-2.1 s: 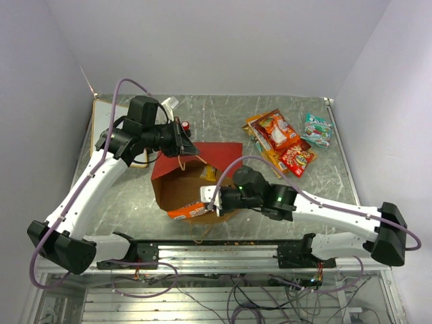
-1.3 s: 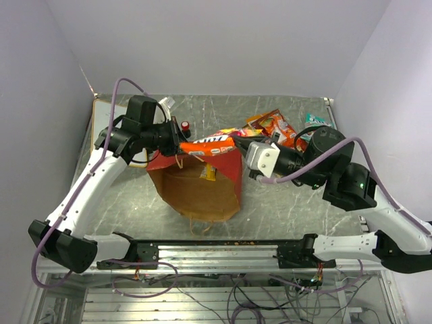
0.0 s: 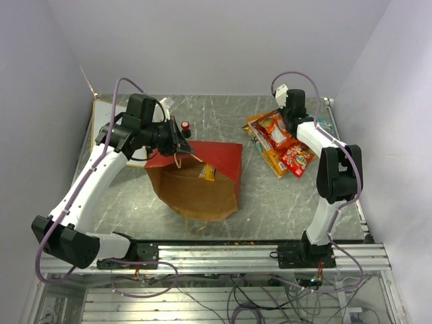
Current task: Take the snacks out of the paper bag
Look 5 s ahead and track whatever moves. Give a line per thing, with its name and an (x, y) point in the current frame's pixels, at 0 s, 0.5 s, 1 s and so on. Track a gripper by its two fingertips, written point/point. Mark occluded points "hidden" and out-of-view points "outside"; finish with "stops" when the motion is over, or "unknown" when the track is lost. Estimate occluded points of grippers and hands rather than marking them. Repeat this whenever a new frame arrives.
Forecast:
red paper bag: (196, 180) (197, 179) (198, 179) (198, 180) (201, 185) (204, 188) (204, 187) (203, 184) (202, 182) (204, 170) (206, 154)
small yellow snack packet: (208, 171) (208, 171) (208, 171) (208, 171) (208, 175) (209, 177) hidden hidden (201, 184) (213, 165) (227, 140)
robot's left gripper: (194, 152)/(194, 152) (199, 148)/(199, 148) (202, 148)/(202, 148) (201, 147)/(201, 147) (223, 153)/(223, 153) (225, 150)/(225, 150) (224, 150)/(224, 150) (219, 151)/(219, 151) (216, 143)/(216, 143) (216, 126)/(216, 126) (197, 107)/(197, 107)
robot's right gripper: (297, 115)/(297, 115) (282, 124)/(296, 119) (255, 151)/(265, 138) (199, 211)/(196, 185) (207, 210)/(218, 188) (211, 203)/(226, 185) (202, 183)/(220, 170) (195, 174)/(206, 166) (197, 181)/(199, 179) (212, 185)/(212, 184) (229, 139)/(230, 138)

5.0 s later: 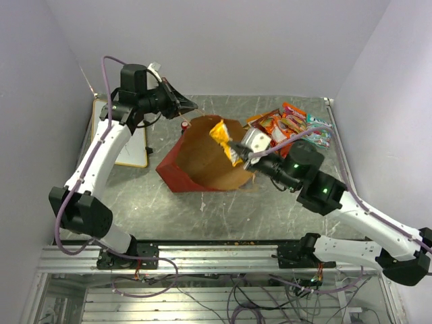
red paper bag: (207, 155) (217, 154) (231, 156) (245, 158) (244, 157) (239, 157) stops
small yellow snack packet: (226, 142) (246, 114) (266, 91) (277, 83) (289, 95) (294, 118) (292, 141) (293, 150) stops
red snack packet: hidden hidden (296, 159) (296, 159) (296, 159) (297, 161) (300, 165) (307, 170) stops
robot's left gripper: (198, 107)/(198, 107) (197, 100)/(197, 100) (233, 100)/(233, 100) (215, 122)/(215, 122) (202, 128)/(202, 128) (195, 130)/(201, 124) (182, 122)/(197, 111) (156, 119)/(175, 110) (119, 114)/(143, 104) (102, 127)/(128, 117) (108, 129)/(133, 118)
robot's right gripper: (228, 142)/(228, 141) (240, 100)/(241, 99) (268, 76)/(269, 75) (280, 84)/(281, 83) (283, 90)/(284, 90) (288, 123)/(289, 123) (287, 137)/(291, 137) (279, 118)/(305, 117) (298, 104)/(317, 113) (299, 115)/(320, 125) (304, 116)/(327, 127)

